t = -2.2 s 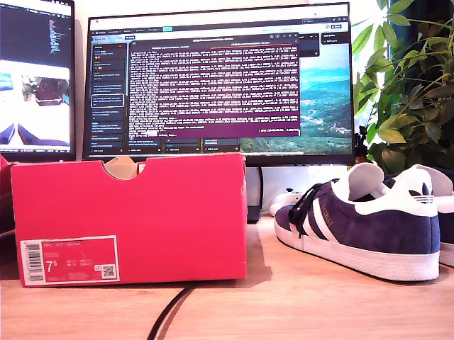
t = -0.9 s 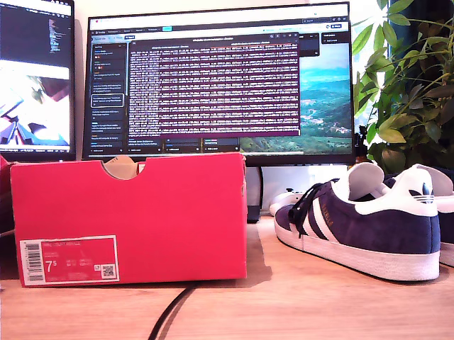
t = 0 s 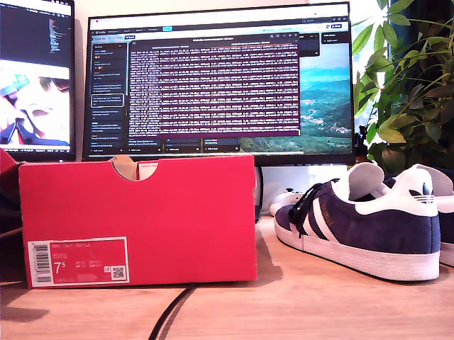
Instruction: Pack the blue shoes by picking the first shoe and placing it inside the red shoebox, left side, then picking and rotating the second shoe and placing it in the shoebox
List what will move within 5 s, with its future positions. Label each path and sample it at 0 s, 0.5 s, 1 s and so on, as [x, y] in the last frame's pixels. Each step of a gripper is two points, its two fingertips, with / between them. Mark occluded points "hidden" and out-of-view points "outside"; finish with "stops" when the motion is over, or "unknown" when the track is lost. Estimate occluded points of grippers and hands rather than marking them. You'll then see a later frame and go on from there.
blue sneaker with white stripes: [365, 226] [365, 226] [365, 226] [365, 226] [365, 226] [365, 226] [361, 214] [331, 170] [269, 107] [213, 110] [159, 129]
black robot gripper: outside outside [423, 163]/[431, 160] [393, 179]/[411, 176] [354, 199]/[386, 196] [344, 228]/[370, 224] [341, 234]/[350, 230] [308, 175]/[317, 174] [252, 85]/[260, 87] [195, 85]/[204, 90] [138, 109]/[148, 115]

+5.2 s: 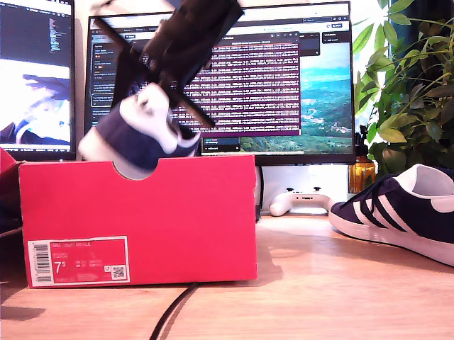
black robot gripper: [115, 118]/[126, 125] [109, 138]/[128, 145] [103, 157]/[130, 165] [100, 163]/[134, 170] [144, 104]/[173, 125] [219, 127]/[242, 132] [260, 118]/[281, 120] [280, 123]/[303, 120] [336, 108]/[384, 96] [425, 157]/[453, 142] [453, 171]/[453, 154]

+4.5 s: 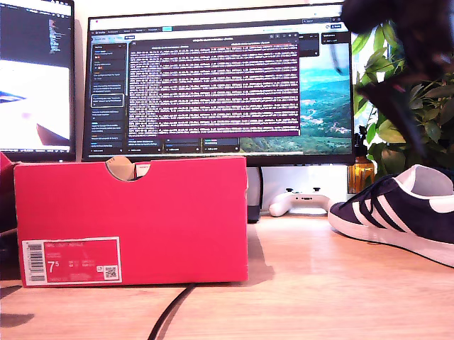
blue sneaker with white stripes: [414, 216] [414, 216] [414, 216] [404, 200] [388, 174] [372, 148] [308, 71] [255, 23] [225, 45] [210, 103] [211, 158]
black robot gripper: [425, 157]/[453, 142] [453, 171]/[453, 154] [453, 206]/[453, 196] [452, 202]/[453, 196] [450, 174]/[453, 170] [447, 145]/[453, 143] [372, 75]/[380, 76] [310, 30]/[320, 33] [271, 45]/[281, 49] [231, 93]/[240, 98] [212, 149]/[221, 152]

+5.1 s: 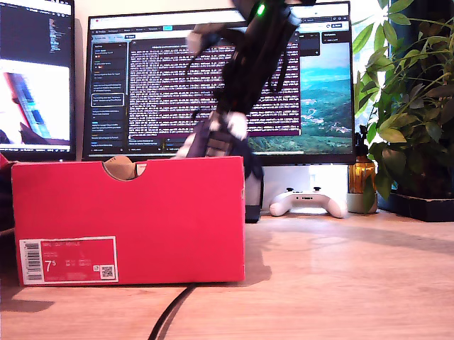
blue sneaker with white stripes: [211, 169] [200, 191] hidden hidden hidden hidden hidden hidden hidden hidden hidden
black robot gripper: [209, 160]/[217, 163] [198, 180]/[207, 182] [206, 177]/[214, 178] [225, 159]/[232, 159] [244, 140]/[249, 141] [284, 125]/[288, 125] [316, 98]/[321, 98] [336, 64]/[340, 63] [378, 25]/[383, 24] outside outside

